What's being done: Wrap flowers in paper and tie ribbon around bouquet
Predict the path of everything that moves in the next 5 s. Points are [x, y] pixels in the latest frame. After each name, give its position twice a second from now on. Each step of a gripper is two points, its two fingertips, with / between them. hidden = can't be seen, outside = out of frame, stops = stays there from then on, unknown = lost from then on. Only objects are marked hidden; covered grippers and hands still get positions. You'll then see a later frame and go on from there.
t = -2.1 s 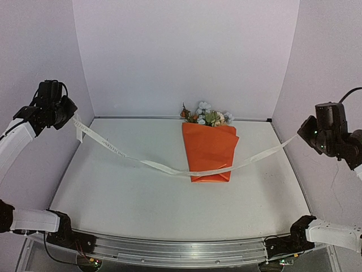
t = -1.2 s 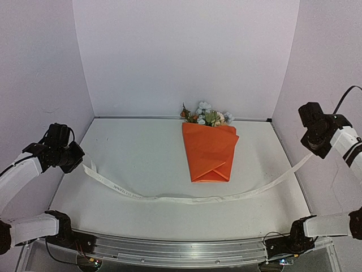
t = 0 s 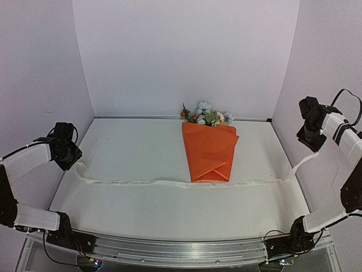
orange-wrapped flower bouquet: [209, 144] [209, 144] [209, 144] [209, 144] [208, 144] [205, 141] [195, 142] [178, 151] [169, 165] [169, 172] [169, 172]
left gripper: [81, 155]/[75, 163] [101, 142]/[79, 160] [132, 142]/[111, 156] [163, 152]/[149, 160] [183, 158]/[174, 163] [169, 154]/[161, 159] [152, 153]/[144, 158] [142, 158]/[134, 164] [136, 169]/[129, 174] [135, 168]/[128, 173] [115, 168]/[105, 178]
right gripper: [309, 148]/[317, 152] [265, 142]/[286, 158] [235, 152]/[251, 164] [225, 161]/[239, 170] [219, 168]/[228, 174] [218, 165]/[220, 168] [206, 162]/[208, 165] [189, 171]/[191, 173] [180, 187]/[182, 189] [177, 201]/[182, 205] [194, 196]/[203, 206]

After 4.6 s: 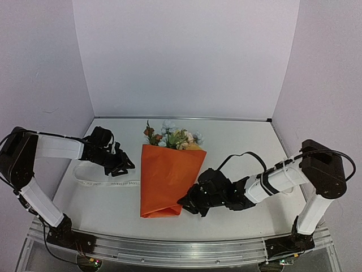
left gripper: [135, 167]/[128, 172] [112, 168]/[102, 179] [88, 169]/[75, 185] [85, 172]/[73, 188] [84, 172]/[73, 186] [83, 171]/[73, 182] [83, 172]/[79, 176] [83, 162]/[81, 165] [88, 150]/[86, 152] [115, 138]/[113, 141] [148, 151]/[146, 153]
right gripper: [176, 202]/[183, 207] [196, 195]/[206, 206] [216, 188]/[229, 205] [237, 181]/[249, 198] [246, 182]/[258, 198] [250, 185]/[263, 199] [258, 175]/[269, 190] [261, 180]/[269, 189] [260, 177]/[264, 182] [254, 165]/[256, 167] [231, 152]/[233, 154]

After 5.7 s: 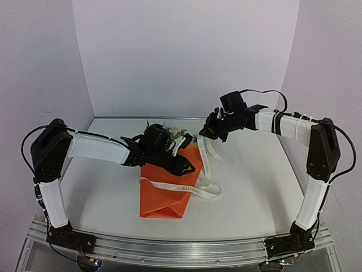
cream printed ribbon: [197, 184] [195, 182] [195, 182] [194, 182] [193, 182] [192, 182] [189, 180] [186, 179] [179, 178] [172, 178] [171, 178]
left gripper: [195, 168]/[192, 171] [172, 133]/[168, 138] [178, 139]/[174, 143] [183, 144]/[180, 147] [184, 147]/[183, 149] [181, 146]/[180, 148] [174, 144]/[173, 146] [165, 143]/[164, 146] [150, 152]/[148, 156] [134, 161]/[131, 166] [141, 165]/[138, 168]
right gripper: [199, 133]/[200, 135] [178, 135]/[179, 137] [176, 136]/[177, 138] [175, 138]/[176, 140] [180, 141]/[185, 145] [194, 148]/[207, 157] [205, 172]/[215, 177] [213, 186]/[221, 188] [214, 170]/[219, 172] [215, 154]/[218, 155] [215, 152]/[217, 154]

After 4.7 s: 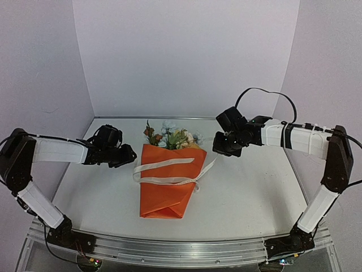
cream printed ribbon: [171, 178] [171, 178] [168, 177] [166, 176] [164, 176] [164, 177] [162, 177] [160, 177] [159, 177] stops
left gripper: [137, 156]/[134, 161] [144, 170]/[140, 172] [118, 164]/[116, 166] [118, 160]/[115, 163] [125, 155]/[120, 160] [154, 155]/[147, 159] [177, 163]/[171, 165] [181, 167]/[177, 169] [182, 168]/[180, 170] [178, 165]/[176, 167] [172, 163]/[170, 164]
right gripper: [215, 152]/[217, 154] [215, 152]/[217, 154] [214, 150]/[217, 151] [212, 141]/[215, 143] [209, 134]/[214, 136] [203, 146]/[213, 150] [195, 167]/[203, 170] [186, 177]/[193, 180] [181, 182]/[187, 186] [180, 185]/[186, 188] [177, 183]/[183, 187]

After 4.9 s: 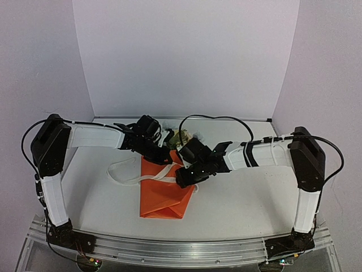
cream printed ribbon: [158, 177] [156, 177] [155, 176] [156, 175] [160, 184] [162, 185] [165, 186] stops
left gripper: [173, 162]/[171, 164] [169, 165]/[167, 167] [164, 168]/[162, 169] [171, 163]/[170, 165] [176, 180]/[175, 181] [176, 181]/[174, 182] [176, 182]/[174, 183] [176, 182]/[174, 184] [176, 182]/[174, 184] [171, 175]/[168, 177] [165, 166]/[160, 169]
right gripper: [176, 183]/[182, 188] [181, 182]/[185, 186] [186, 181]/[188, 184] [184, 181]/[186, 183] [182, 178]/[184, 180] [184, 183]/[186, 185] [188, 181]/[190, 183] [189, 182]/[195, 185] [187, 183]/[195, 187] stops

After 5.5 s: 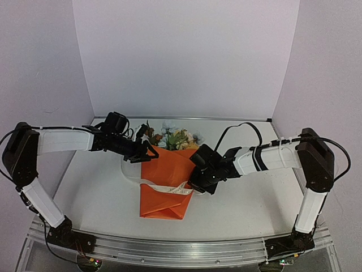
cream printed ribbon: [167, 189] [167, 189] [167, 189] [166, 188] [165, 184] [163, 181] [162, 176] [164, 171] [170, 174] [173, 180] [174, 186]
left gripper: [159, 156]/[151, 160] [140, 164]/[132, 173] [132, 172]/[125, 183] [134, 175]/[128, 183] [125, 172]/[121, 178] [117, 169]/[114, 173] [117, 167]/[116, 169] [132, 165]/[131, 167] [136, 166]/[135, 167] stops
right gripper: [188, 183]/[192, 188] [188, 183]/[192, 188] [188, 183]/[192, 188] [187, 182]/[191, 187] [184, 180]/[188, 184] [182, 179]/[185, 181] [175, 173]/[178, 174] [162, 161]/[165, 163] [176, 159]/[182, 162] [178, 172]/[184, 175] [174, 187]/[181, 191]

